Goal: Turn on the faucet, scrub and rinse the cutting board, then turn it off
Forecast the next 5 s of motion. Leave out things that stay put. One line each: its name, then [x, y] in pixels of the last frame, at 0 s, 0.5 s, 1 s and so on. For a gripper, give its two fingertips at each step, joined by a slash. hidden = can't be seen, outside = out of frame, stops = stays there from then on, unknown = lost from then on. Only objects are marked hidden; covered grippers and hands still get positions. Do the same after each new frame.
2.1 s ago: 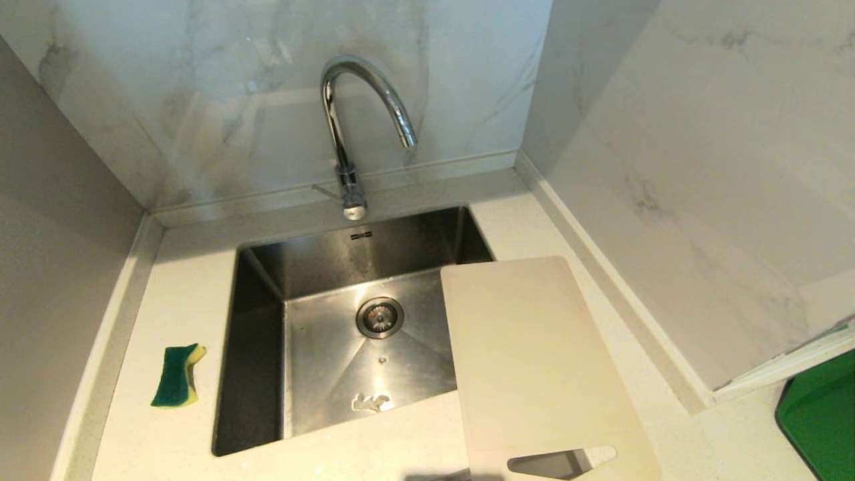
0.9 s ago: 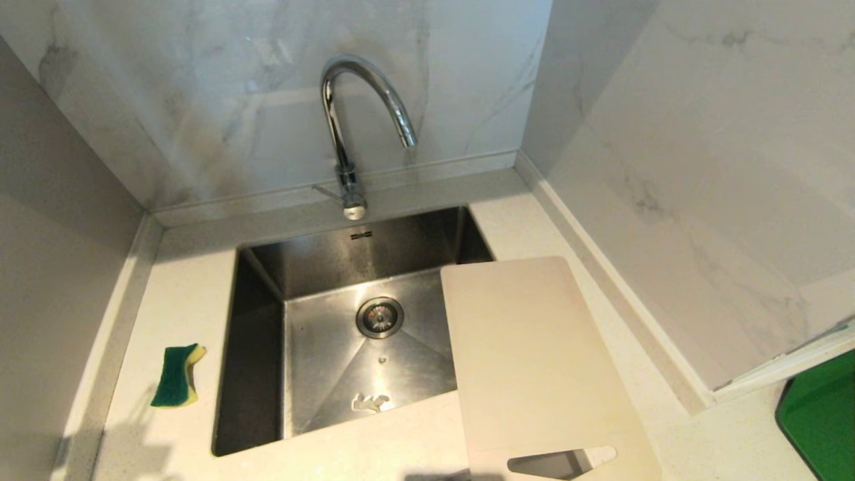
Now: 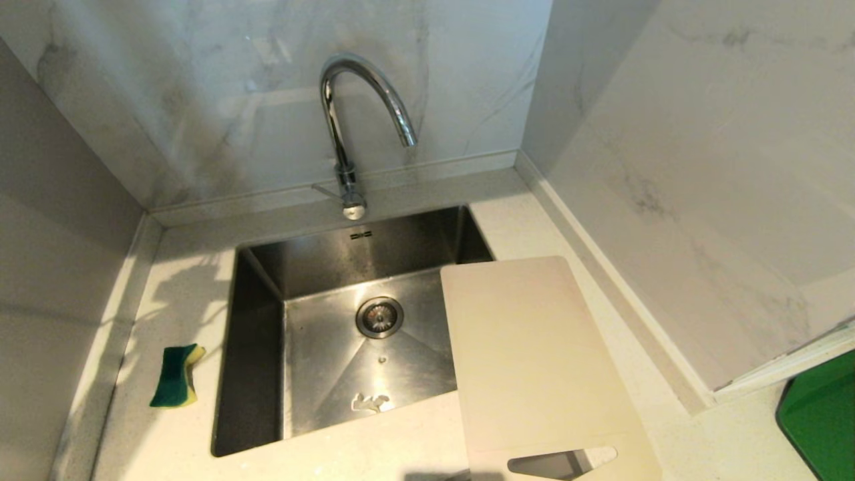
robot's left gripper: outside [138, 45]/[139, 45] [251, 115]/[252, 115] [296, 159]/[297, 159] [291, 161]/[324, 164] [296, 153]/[346, 152] [281, 175]/[337, 159] [277, 189]/[332, 161] [266, 192]/[318, 161] [274, 205]/[323, 175] [276, 215]/[324, 186]

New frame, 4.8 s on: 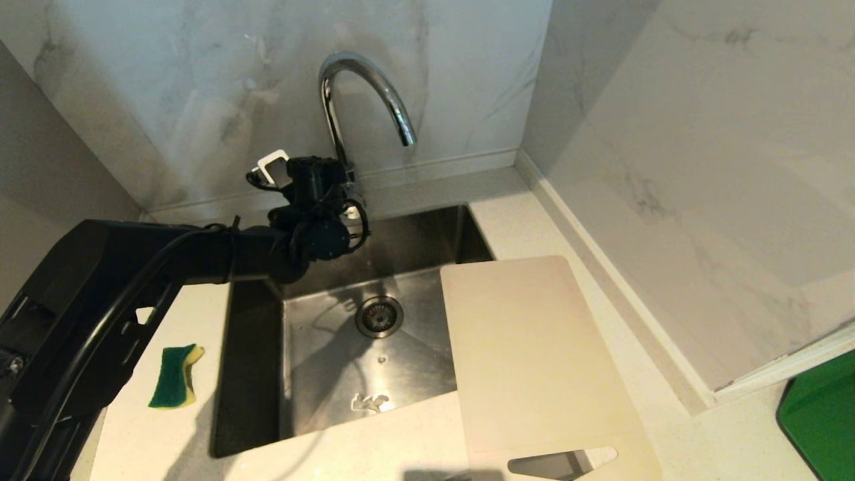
robot's left gripper: [278, 213]/[326, 184] [277, 217]/[324, 188] [278, 222]/[325, 195] [276, 225]/[322, 198] [277, 226]/[324, 199] [282, 229]/[329, 203] [282, 228]/[329, 202] [282, 232]/[329, 206] [277, 221]/[325, 193] [265, 192]/[314, 160] [234, 159]/[290, 124]

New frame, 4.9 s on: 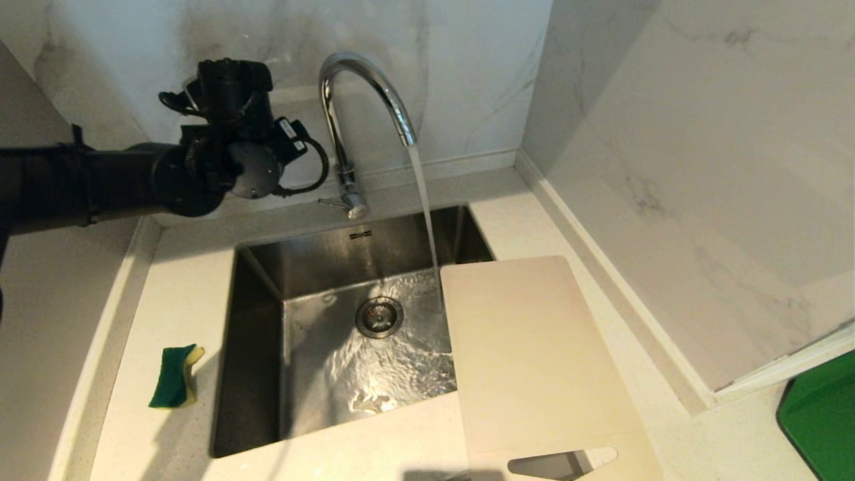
robot's left gripper: [241, 164]/[296, 130] [202, 142]/[247, 116] [201, 176]/[202, 175] [157, 284]/[158, 283] [139, 358]/[140, 357] [141, 374]/[143, 374] [141, 376]/[143, 376] [128, 375]/[169, 367] [124, 373]/[181, 360] [130, 373]/[191, 359] [138, 379]/[199, 364]

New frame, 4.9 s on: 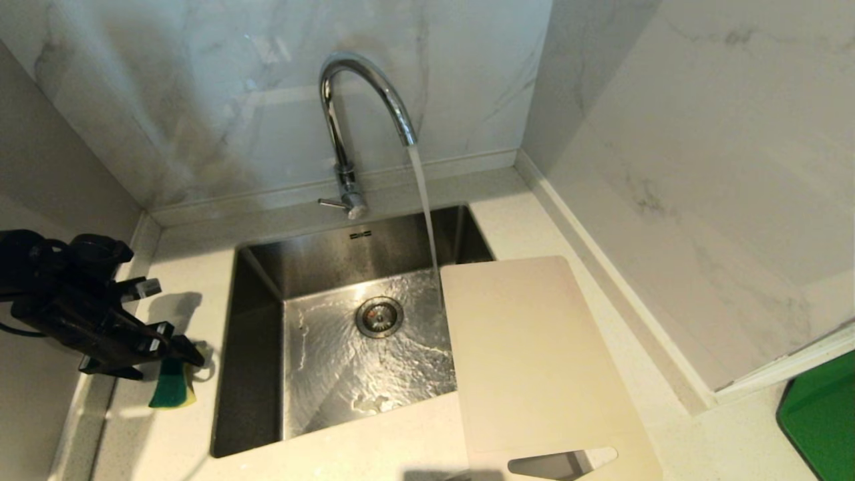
green and yellow sponge: [176, 375] [175, 375] [173, 366] [171, 355] [168, 345] [153, 341] [159, 341] [171, 342] [180, 341] [185, 340] [187, 342]
robot's left gripper: [138, 379]/[199, 364] [146, 381]/[188, 370] [172, 364]/[173, 364] [171, 352]/[172, 351] [165, 340]/[166, 339] [150, 338]/[151, 338] [147, 335]/[149, 335] [167, 338]/[169, 337] [178, 337]/[179, 337] stops

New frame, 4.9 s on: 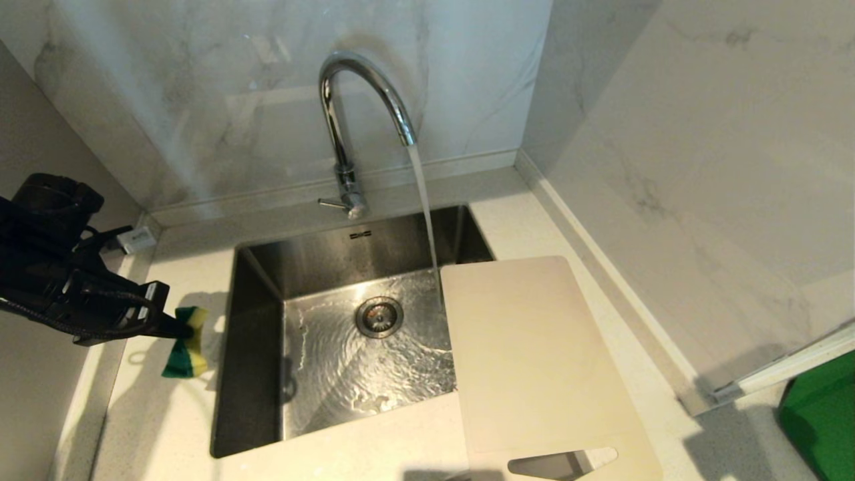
green and yellow sponge: [187, 342] [190, 345] [193, 347] [195, 349] [196, 350] [197, 352] stops
robot's left gripper: [184, 336]/[185, 336] [186, 338]/[187, 337] [187, 339]/[188, 338] [192, 343]/[193, 343] [192, 344]/[193, 344] stops
robot's right gripper: outside [794, 337]/[795, 336] [738, 429]/[746, 407] outside/[701, 432] outside/[622, 427] outside/[594, 463] outside outside/[580, 480] outside/[580, 475] outside/[578, 470] outside/[573, 469]

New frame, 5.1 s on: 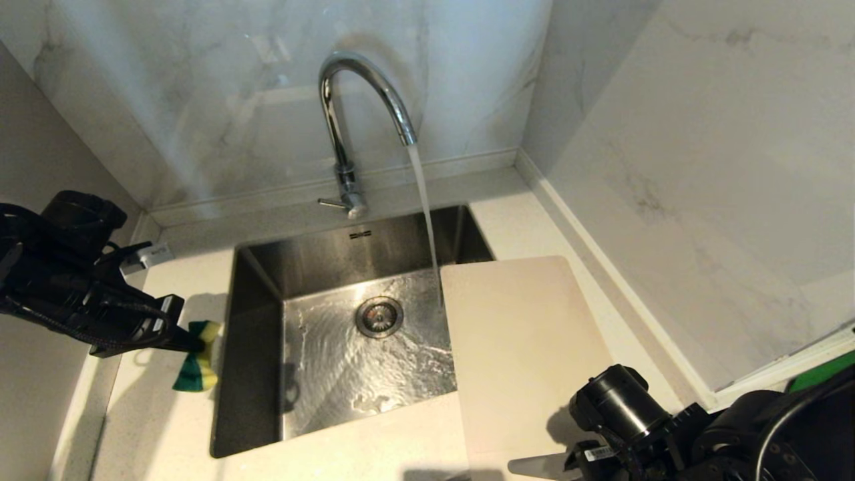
robot's right gripper: outside/[574, 471] outside/[572, 479] outside outside outside/[570, 476] outside/[565, 477] outside/[558, 479] outside outside outside outside

